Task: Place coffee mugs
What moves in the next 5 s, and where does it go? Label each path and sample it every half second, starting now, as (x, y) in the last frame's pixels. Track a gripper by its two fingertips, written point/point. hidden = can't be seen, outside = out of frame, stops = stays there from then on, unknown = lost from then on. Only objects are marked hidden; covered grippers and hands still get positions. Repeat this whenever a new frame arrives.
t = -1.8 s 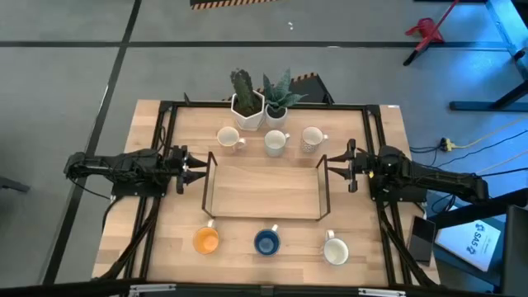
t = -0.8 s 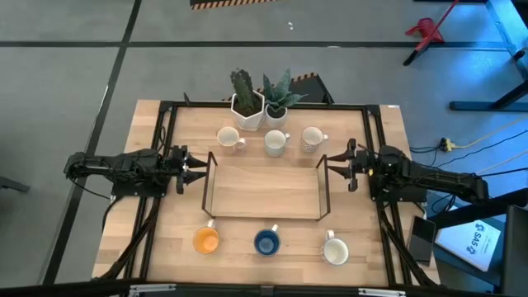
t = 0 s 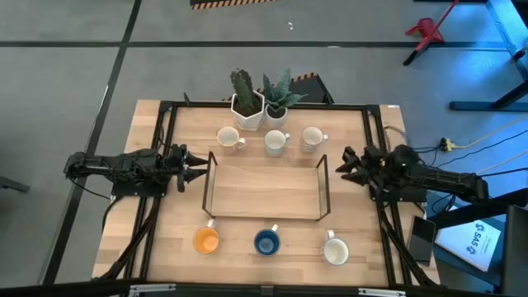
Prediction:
robot's left gripper: (208, 163)/(208, 171) (206, 155)/(205, 162) (195, 144)/(190, 150) (192, 138)/(187, 142) (179, 115)/(176, 120) (181, 108)/(187, 116) (177, 108)/(183, 116) (184, 113)/(189, 122) (209, 121)/(213, 131) (200, 111)/(205, 120) (200, 111)/(205, 120)
robot's right gripper: (341, 175)/(336, 170) (342, 153)/(339, 148) (338, 149)/(336, 145) (343, 142)/(341, 137) (341, 126)/(342, 119) (317, 126)/(318, 118) (305, 140)/(307, 133) (306, 144)/(308, 138) (305, 143)/(306, 137) (304, 141)/(306, 135) (308, 147)/(310, 143)

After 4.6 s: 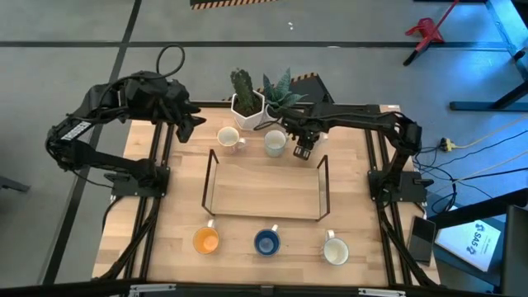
white patterned mug: (312, 139) (312, 139) (311, 130) hidden hidden hidden (305, 173) stops
robot's right gripper: (305, 143)/(308, 138) (309, 146)/(310, 145) (305, 135)/(305, 135) (302, 180)/(302, 180) (304, 185)/(304, 185) (304, 189)/(304, 182) (293, 171)/(293, 162) (271, 150)/(271, 142) (270, 153)/(270, 145) (272, 150)/(272, 146) (272, 143)/(272, 143)

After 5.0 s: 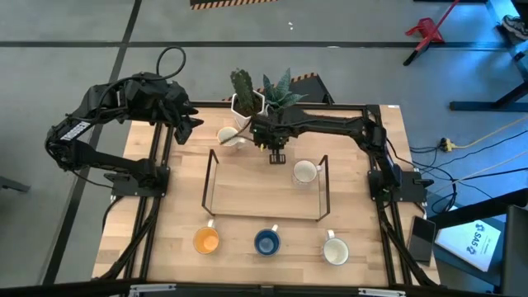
robot's right gripper: (272, 143)/(272, 143) (282, 176)/(282, 175) (300, 213)/(300, 213) (314, 226)/(314, 226) (308, 228)/(308, 228) (305, 225)/(305, 225) (304, 215)/(304, 215) (301, 214)/(301, 214) (302, 217)/(303, 212) (301, 215)/(303, 206) (322, 252)/(325, 242)

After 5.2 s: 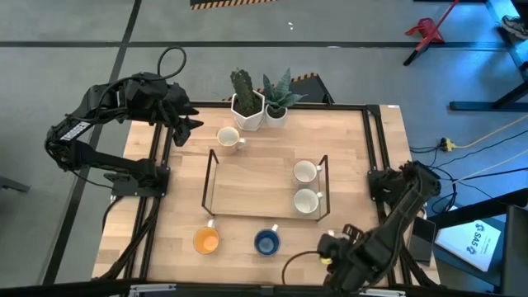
white mug with dark rim: (335, 250) (335, 250) (335, 250) (324, 244) (300, 181) hidden hidden hidden hidden hidden hidden
robot's right gripper: (329, 265)/(333, 255) (329, 266)/(332, 257) (330, 268)/(332, 262) (328, 284)/(328, 284) (297, 185)/(297, 185) (275, 168)/(275, 168) (274, 177)/(274, 177) (273, 181)/(273, 181) (273, 181)/(273, 181) (272, 182)/(272, 180) (269, 183)/(269, 176)

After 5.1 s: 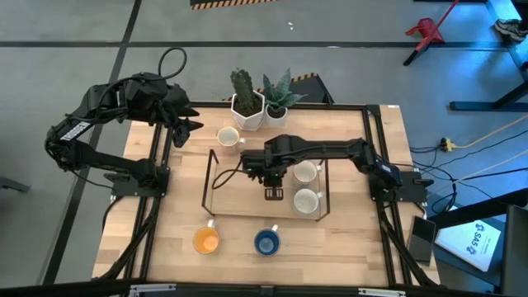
orange mug: (206, 239) (206, 239) (206, 239) (206, 239) (208, 238) (211, 236) (219, 231) (246, 218) (268, 208) hidden hidden
blue mug: (266, 241) (266, 241) (266, 241) (266, 241) (268, 241) (272, 242) (275, 244) (277, 246) stops
robot's left gripper: (199, 115)/(202, 125) (188, 164)/(185, 175) (185, 180)/(181, 191) (189, 176)/(187, 187) (190, 175)/(188, 186) (190, 174)/(188, 185) (190, 174)/(188, 185) (191, 171)/(190, 182) (193, 166)/(192, 178) (194, 163)/(194, 175) (194, 162)/(194, 173)
robot's right gripper: (270, 181)/(270, 174) (270, 189)/(268, 182) (229, 226)/(224, 219) (222, 259)/(213, 253) (219, 246)/(209, 241) (225, 242)/(216, 238) (228, 245)/(227, 244) (253, 229)/(253, 229) (275, 218)/(275, 218) stops

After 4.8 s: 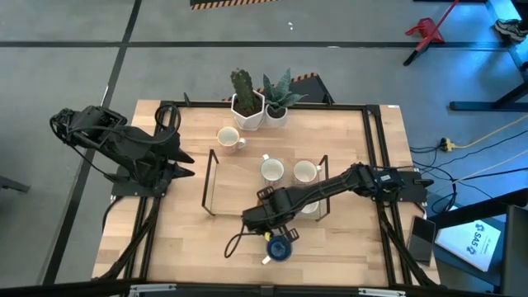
robot's right gripper: (275, 219)/(275, 219) (277, 215)/(277, 215) (278, 217)/(278, 217) (278, 217)/(278, 217) (279, 219)/(277, 216) (278, 214)/(276, 211) (277, 212)/(275, 209) (277, 213)/(275, 210) (277, 213)/(275, 210) (279, 217)/(275, 210) (277, 230)/(272, 222)

